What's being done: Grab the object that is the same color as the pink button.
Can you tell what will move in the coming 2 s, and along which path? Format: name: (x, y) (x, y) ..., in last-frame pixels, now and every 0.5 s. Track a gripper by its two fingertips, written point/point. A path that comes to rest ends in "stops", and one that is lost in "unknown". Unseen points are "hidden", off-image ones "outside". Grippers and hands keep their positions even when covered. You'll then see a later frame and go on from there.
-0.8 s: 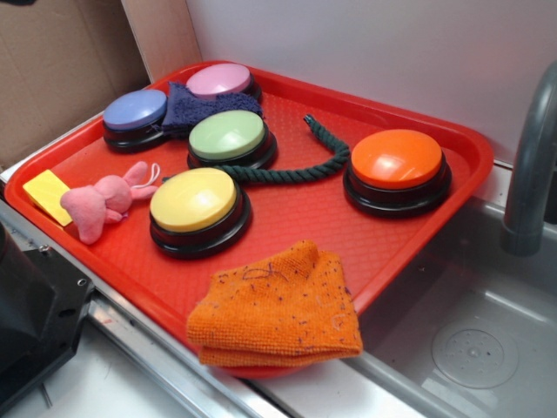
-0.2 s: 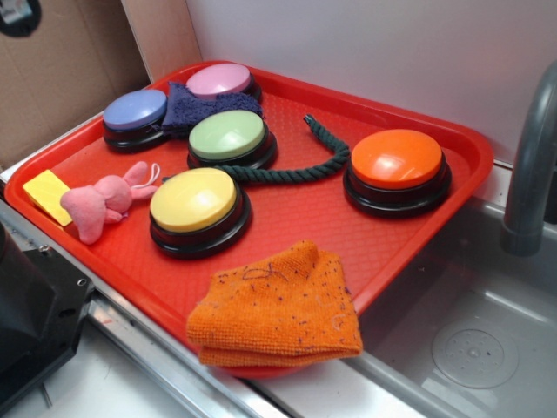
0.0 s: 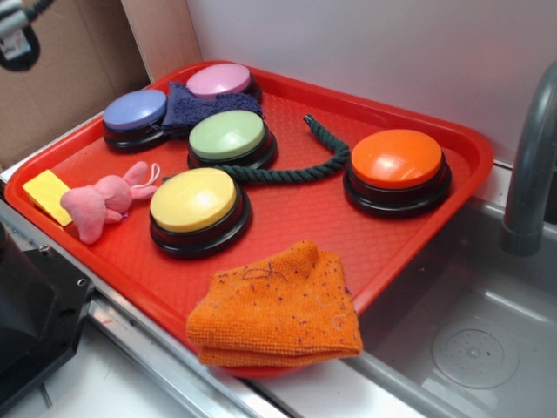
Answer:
pink plush bunny: (106, 200) (106, 200) (106, 200) (112, 168) (118, 136)
robot's right gripper: (8, 39)/(35, 60) (43, 112)/(66, 138) (87, 180)/(108, 207) (99, 210)/(121, 237) (96, 184)/(116, 202)

